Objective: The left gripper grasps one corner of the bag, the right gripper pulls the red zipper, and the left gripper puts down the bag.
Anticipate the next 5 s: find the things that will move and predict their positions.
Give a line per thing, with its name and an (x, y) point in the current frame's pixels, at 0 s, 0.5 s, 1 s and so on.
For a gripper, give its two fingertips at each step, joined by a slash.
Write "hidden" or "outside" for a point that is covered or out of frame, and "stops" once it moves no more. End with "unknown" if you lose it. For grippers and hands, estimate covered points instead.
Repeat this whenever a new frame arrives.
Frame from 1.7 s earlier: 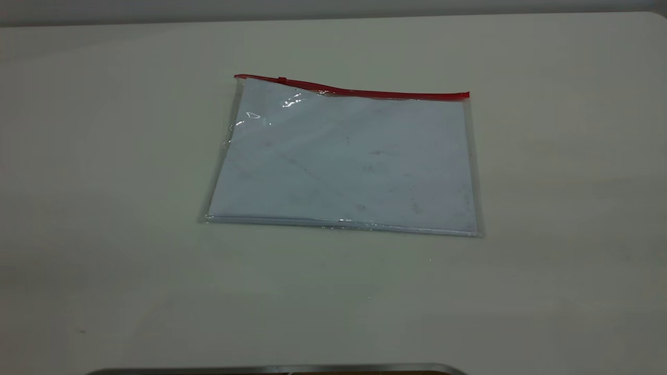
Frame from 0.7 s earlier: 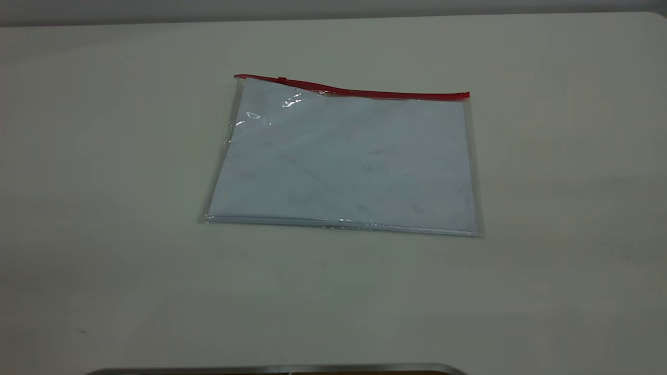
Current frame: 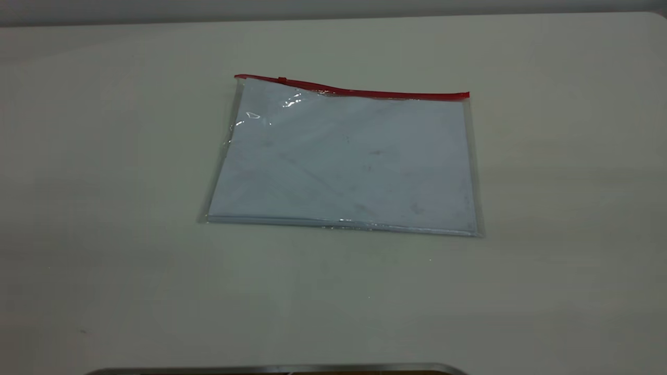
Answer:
clear plastic bag with red zipper: (346, 158) (346, 158) (346, 158) (346, 158) (346, 158) (348, 160) (353, 166) (357, 172) (354, 175) (349, 179) (347, 181)
robot's left gripper: outside outside (17, 54)/(66, 51) (162, 72)/(195, 68) (227, 102)/(254, 96) (251, 108)/(274, 103) (267, 111)/(269, 111) (273, 117)/(274, 118) (274, 115)/(273, 117) (275, 110)/(274, 112) (277, 107)/(276, 109)
robot's right gripper: outside outside outside outside (493, 10)/(524, 17) (472, 3)/(502, 10) outside outside (315, 41)/(331, 39) (303, 77)/(318, 74) (296, 84)/(310, 80)

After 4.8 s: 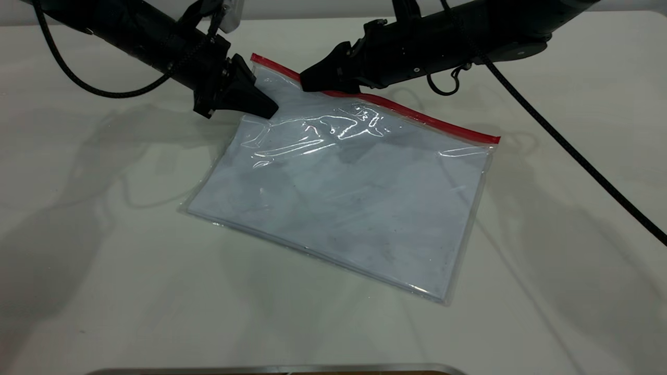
clear plastic bag with red zipper: (347, 181) (347, 182) (347, 182) (347, 181) (349, 174) (319, 145) (305, 129) (296, 121) (294, 109) (301, 128) (330, 173)
robot's left gripper: (275, 110)/(275, 112) (277, 106)/(277, 109) (277, 107)/(277, 109) (277, 107)/(277, 109) (290, 92)/(290, 94) (279, 47)/(279, 49) (266, 32)/(267, 33) (257, 26)/(258, 27) (251, 10)/(252, 11) (254, 48)/(255, 48) (262, 76)/(273, 69)
robot's right gripper: (302, 80)/(318, 76) (297, 83)/(308, 80) (301, 81)/(305, 80) (303, 82)/(305, 82) (330, 78)/(331, 77) (339, 65)/(340, 64) (350, 73)/(351, 73) (388, 108)/(389, 107) (450, 128)/(451, 128) (435, 50)/(442, 63) outside

